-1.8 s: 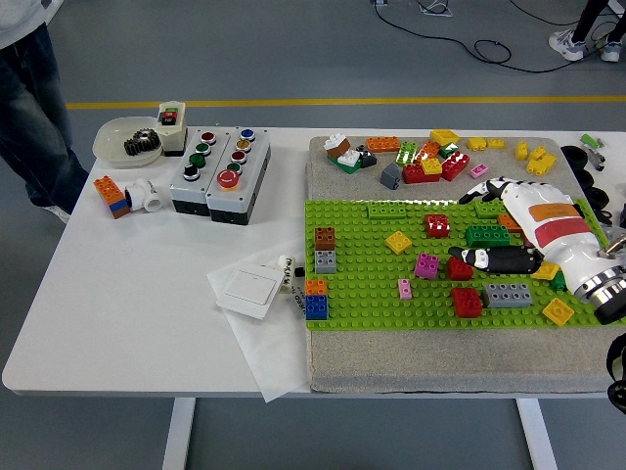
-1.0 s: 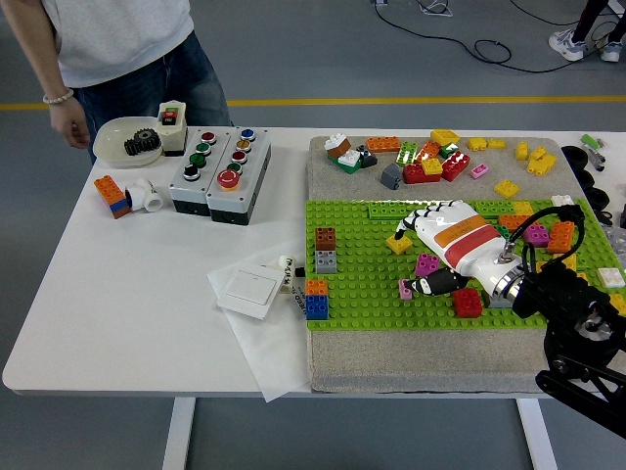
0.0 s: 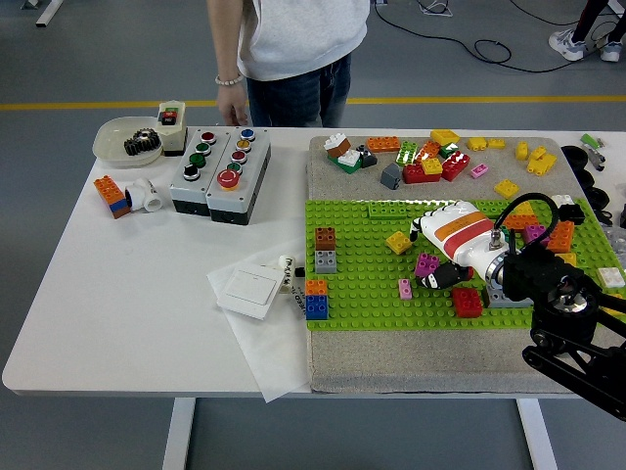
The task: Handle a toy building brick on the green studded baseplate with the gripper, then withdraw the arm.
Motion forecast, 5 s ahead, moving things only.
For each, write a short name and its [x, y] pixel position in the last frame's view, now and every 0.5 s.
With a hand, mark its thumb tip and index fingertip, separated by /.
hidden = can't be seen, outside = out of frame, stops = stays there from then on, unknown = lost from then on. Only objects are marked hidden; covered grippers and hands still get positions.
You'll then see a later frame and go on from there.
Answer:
white and black robot hand: [417, 280]/[412, 240] [421, 279]/[420, 244] [420, 279]/[423, 249] [420, 279]/[426, 252] [421, 280]/[425, 254] [418, 282]/[421, 255] [414, 283]/[418, 256] [410, 285]/[417, 258] [408, 285]/[415, 259] stops
human hand with bead bracelet on the left: [245, 122]/[238, 128] [271, 123]/[264, 130] [307, 114]/[300, 123] [308, 93]/[301, 102] [283, 102]/[277, 108] [260, 125]/[246, 129] [284, 124]/[285, 129] [274, 131]/[262, 129] [268, 138]/[251, 129] stops
human hand with black watch on the right: outside outside [338, 2]/[345, 7] [413, 44]/[417, 49] [470, 78]/[466, 83] [480, 84]/[483, 93] [488, 149]/[499, 172] [479, 173]/[492, 200] stops

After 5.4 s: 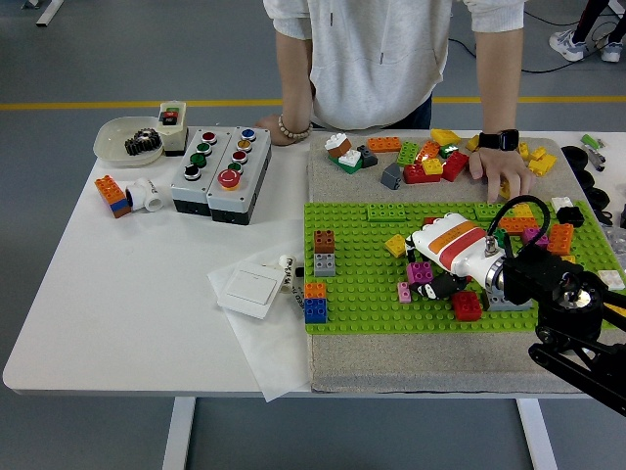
magenta square toy brick: [420, 273] [415, 269] [420, 251] [465, 247] [497, 264] [510, 277] [513, 286] [520, 288] [530, 289] [530, 291] [526, 293]
white and black robot hand: [410, 287]/[412, 261] [405, 283]/[405, 258] [411, 266]/[409, 239] [457, 261]/[452, 236] [490, 279]/[486, 253] [500, 291]/[498, 266] [502, 299]/[501, 274] [506, 300]/[507, 277] [516, 300]/[516, 279] [517, 303]/[516, 282] [515, 306]/[513, 285]

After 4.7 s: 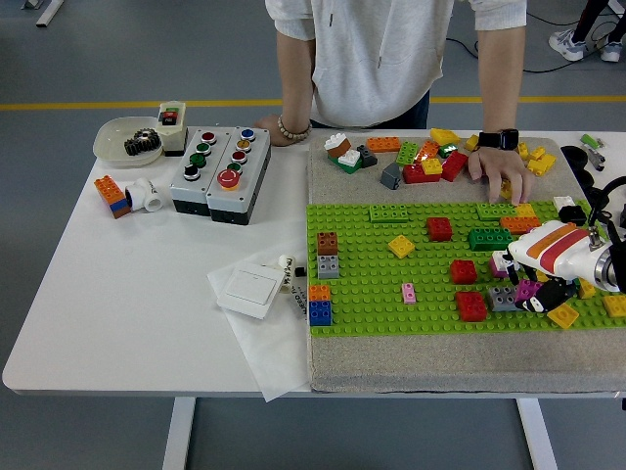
white and black robot hand: [515, 305]/[515, 284] [515, 307]/[513, 286] [513, 306]/[510, 286] [510, 303]/[506, 285] [513, 305]/[508, 287] [514, 305]/[506, 285] [517, 307]/[502, 282] [519, 305]/[499, 280] [520, 304]/[498, 279] [526, 299]/[497, 275] [525, 306]/[490, 278]

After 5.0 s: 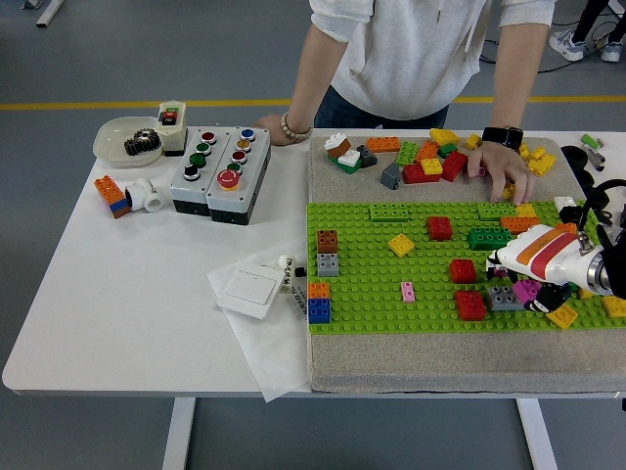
white and black robot hand: [525, 306]/[490, 278] [517, 307]/[481, 272] [513, 288]/[481, 245] [522, 263]/[504, 221] [531, 261]/[532, 238] [530, 281]/[535, 270] [526, 296]/[531, 286] [521, 300]/[524, 291] [518, 304]/[519, 296] [515, 303]/[516, 295] [515, 300]/[516, 291]

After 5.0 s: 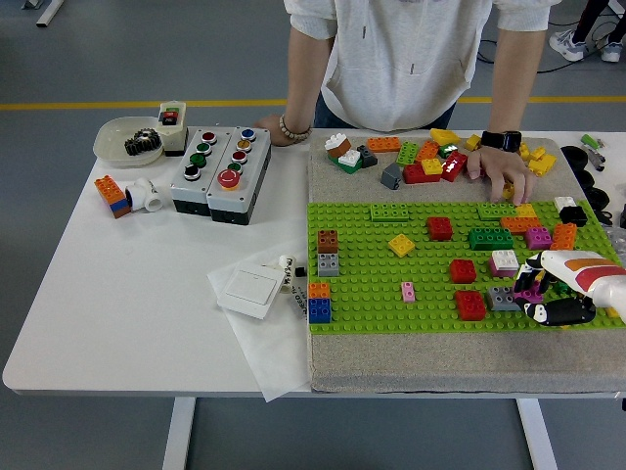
white and black robot hand: [515, 300]/[516, 291] [519, 298]/[518, 288] [515, 301]/[516, 293] [516, 300]/[516, 291] [513, 304]/[513, 295] [510, 302]/[509, 293] [510, 292]/[509, 281] [506, 297]/[506, 288] [506, 299]/[505, 291] [506, 289]/[506, 278] [503, 298]/[503, 283]

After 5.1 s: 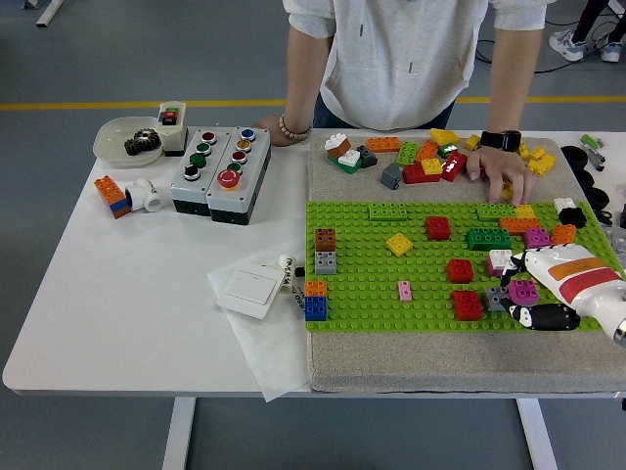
white and black robot hand: [502, 301]/[503, 285] [500, 315]/[499, 292] [498, 319]/[498, 295] [499, 318]/[499, 295] [500, 320]/[499, 298] [499, 319]/[498, 297] [501, 310]/[502, 289] [511, 262]/[512, 239] [534, 203]/[529, 172] [603, 228]/[569, 181] [608, 241]/[581, 196]

